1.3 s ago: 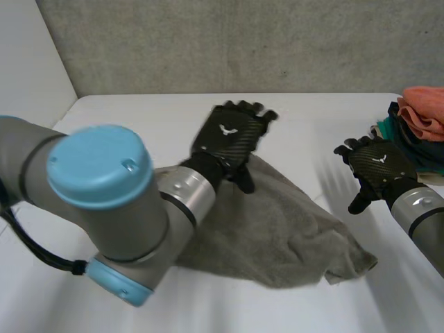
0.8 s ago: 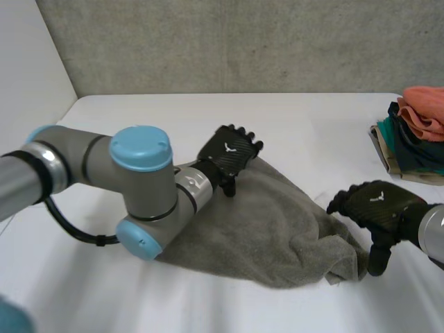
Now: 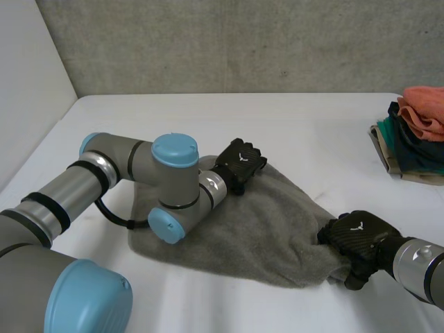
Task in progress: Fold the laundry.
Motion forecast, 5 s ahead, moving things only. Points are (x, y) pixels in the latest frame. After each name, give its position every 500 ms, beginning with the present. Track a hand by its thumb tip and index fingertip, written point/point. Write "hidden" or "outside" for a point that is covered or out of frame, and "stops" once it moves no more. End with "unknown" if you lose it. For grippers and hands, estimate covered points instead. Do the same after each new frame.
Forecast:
grey towel: (239, 222) (241, 221) (274, 62) (254, 111) (234, 159) (219, 198) (221, 198) (232, 196) (245, 172) (233, 89) (204, 134)
left robot hand: (239, 192)/(263, 164) (241, 179)/(257, 162) outside outside outside (174, 229)/(194, 203) (180, 234)/(201, 212) (168, 202)/(182, 179) (145, 144)/(153, 117) (118, 73)/(121, 37) (129, 147)/(137, 101)
right robot hand: (350, 286)/(321, 240) (349, 259)/(328, 228) outside outside outside (321, 228)/(302, 198) (321, 226)/(302, 196) (334, 205)/(315, 179) (351, 161)/(332, 136) (353, 101)/(335, 66) (327, 214)/(308, 166)

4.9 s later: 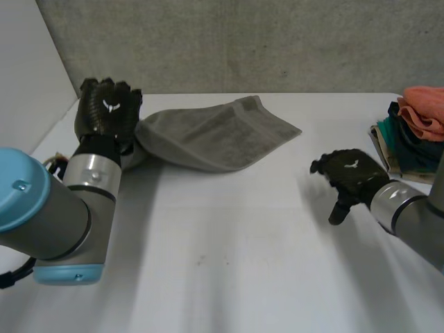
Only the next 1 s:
grey towel: (208, 135) (185, 133) (166, 132)
right robot hand: (334, 221)/(313, 170) (302, 185)/(291, 149) (276, 155)/(273, 133)

